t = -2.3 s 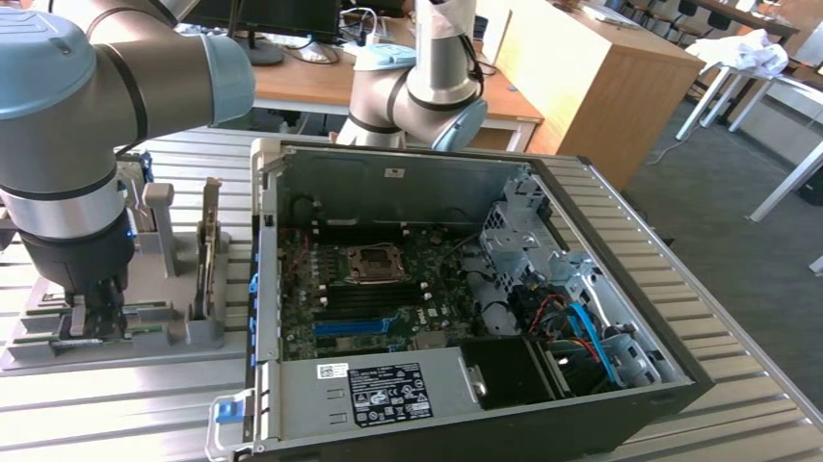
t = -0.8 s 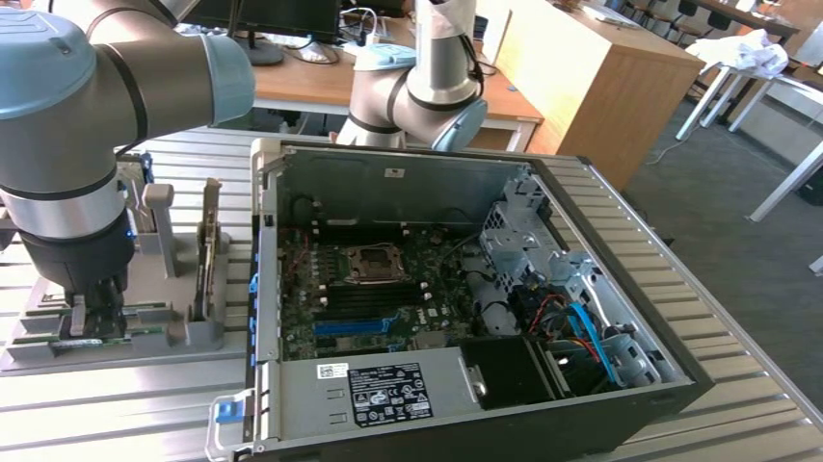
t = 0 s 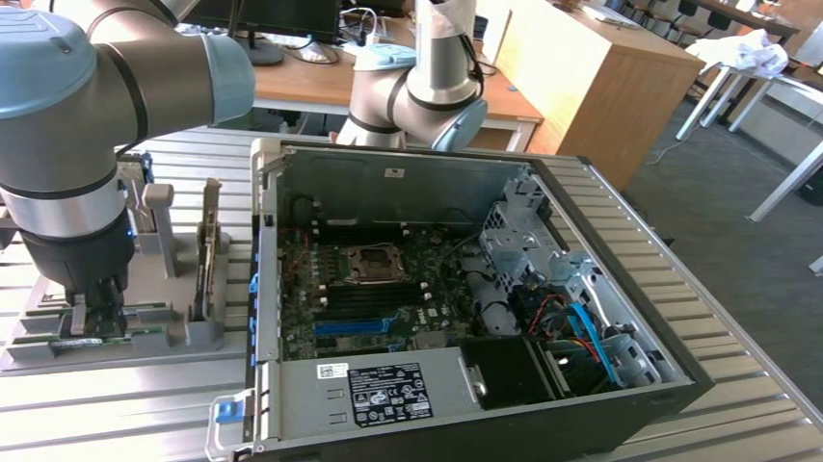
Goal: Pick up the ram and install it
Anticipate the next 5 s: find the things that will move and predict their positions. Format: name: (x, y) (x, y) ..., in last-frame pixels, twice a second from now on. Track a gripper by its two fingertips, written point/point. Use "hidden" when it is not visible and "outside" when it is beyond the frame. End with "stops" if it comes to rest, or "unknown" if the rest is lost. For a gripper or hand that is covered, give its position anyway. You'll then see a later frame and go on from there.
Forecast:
green RAM stick: (91, 340) (91, 340) (91, 339) (89, 335) (87, 332) (86, 328) (83, 322) (80, 313) (76, 303) (72, 294) (68, 286)
black robot gripper: (112, 339)/(113, 335) (112, 338)/(113, 334) (111, 336)/(113, 332) (111, 333)/(112, 329) (110, 329)/(111, 325) (109, 326)/(110, 322) (107, 320)/(108, 316) (104, 310)/(105, 306) (101, 301)/(102, 297) (98, 292)/(99, 288) (94, 284)/(95, 280)

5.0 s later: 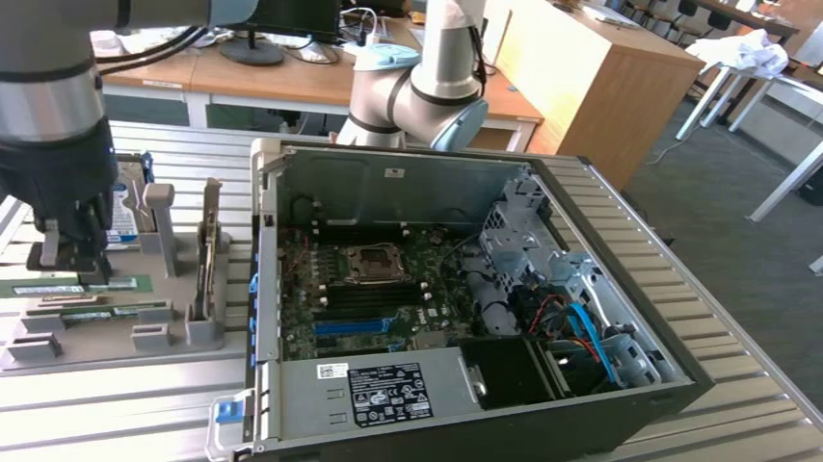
green RAM stick: (68, 286) (65, 277) (61, 268) (58, 259) (54, 250) (51, 242) (47, 233) (44, 225) (40, 217) (36, 208) (32, 200)
black robot gripper: (94, 284)/(95, 280) (91, 276)/(92, 272) (88, 266)/(89, 263) (85, 258)/(86, 254) (81, 249)/(83, 245) (78, 240)/(79, 236) (74, 231)/(75, 227) (71, 223)/(72, 219) (67, 214)/(68, 210) (63, 205)/(64, 201) (60, 197)/(61, 193)

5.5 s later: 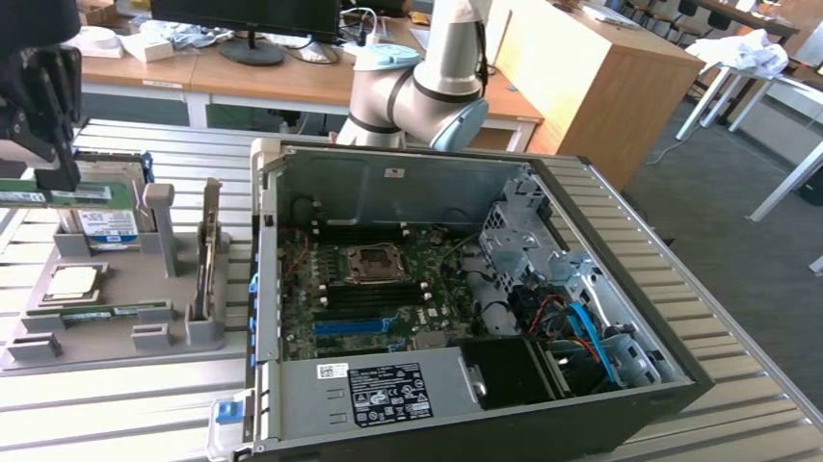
green RAM stick: (28, 193) (25, 185) (23, 178) (20, 171) (18, 167) (28, 167) (42, 168) (58, 169) (76, 170) (94, 171) (107, 171)
black robot gripper: (57, 190)/(58, 186) (54, 183)/(55, 179) (52, 176)/(53, 172) (49, 169)/(50, 165) (48, 164)/(49, 160) (58, 164)/(59, 160) (71, 165)/(72, 161) (89, 166)/(90, 162) (108, 167)/(109, 163) (126, 168)/(127, 164) (139, 168)/(141, 164)

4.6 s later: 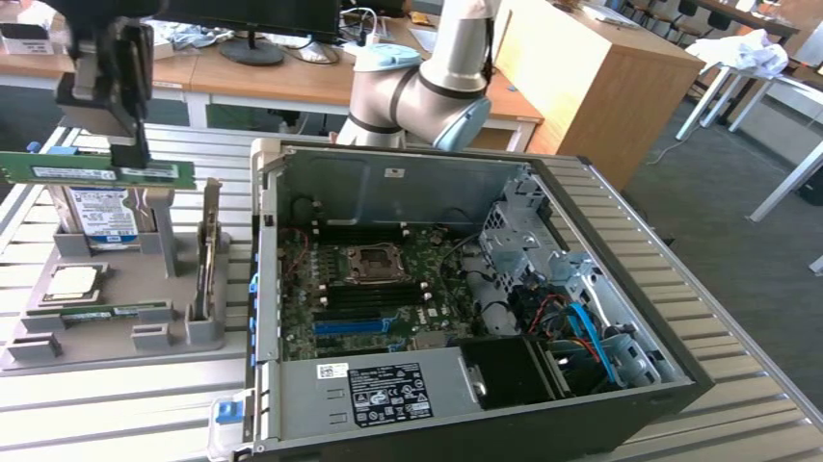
green RAM stick: (98, 171) (110, 171) (126, 172) (147, 173) (169, 173) (199, 175) (217, 176) (234, 176) (251, 177) (271, 179) (291, 180)
black robot gripper: (130, 168)/(131, 164) (142, 168)/(143, 164) (157, 169)/(159, 165) (178, 169)/(180, 166) (199, 170)/(200, 167) (229, 172)/(230, 168) (247, 173)/(248, 169) (263, 174)/(264, 170) (279, 175)/(280, 171) (300, 176)/(301, 172) (320, 176)/(321, 173)

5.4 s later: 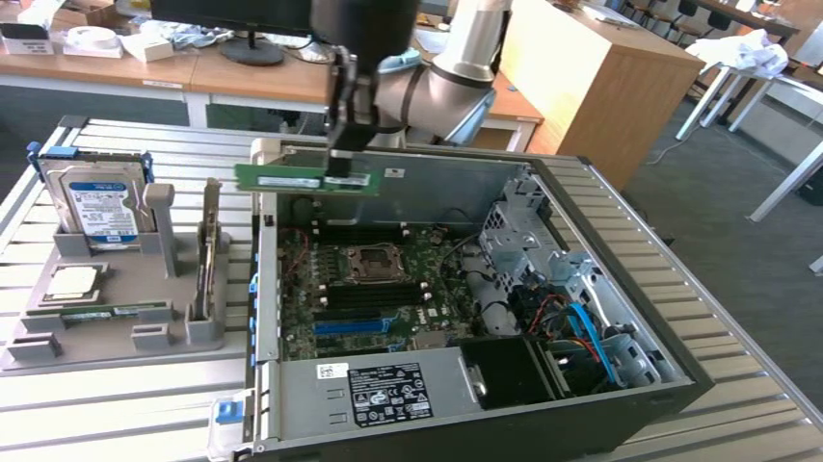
green RAM stick: (307, 181) (329, 182) (349, 182) (367, 183) (383, 184) (394, 184) (395, 183) (393, 180) (393, 175) (392, 171) (391, 168)
black robot gripper: (337, 177)/(337, 173) (358, 178)/(358, 174) (379, 179)/(379, 175) (398, 179)/(398, 176) (414, 180)/(414, 177) (423, 181)/(423, 177) (424, 180)/(424, 176) (423, 177)/(423, 173) (422, 172)/(422, 169) (421, 169)/(421, 165) (419, 166)/(419, 162)

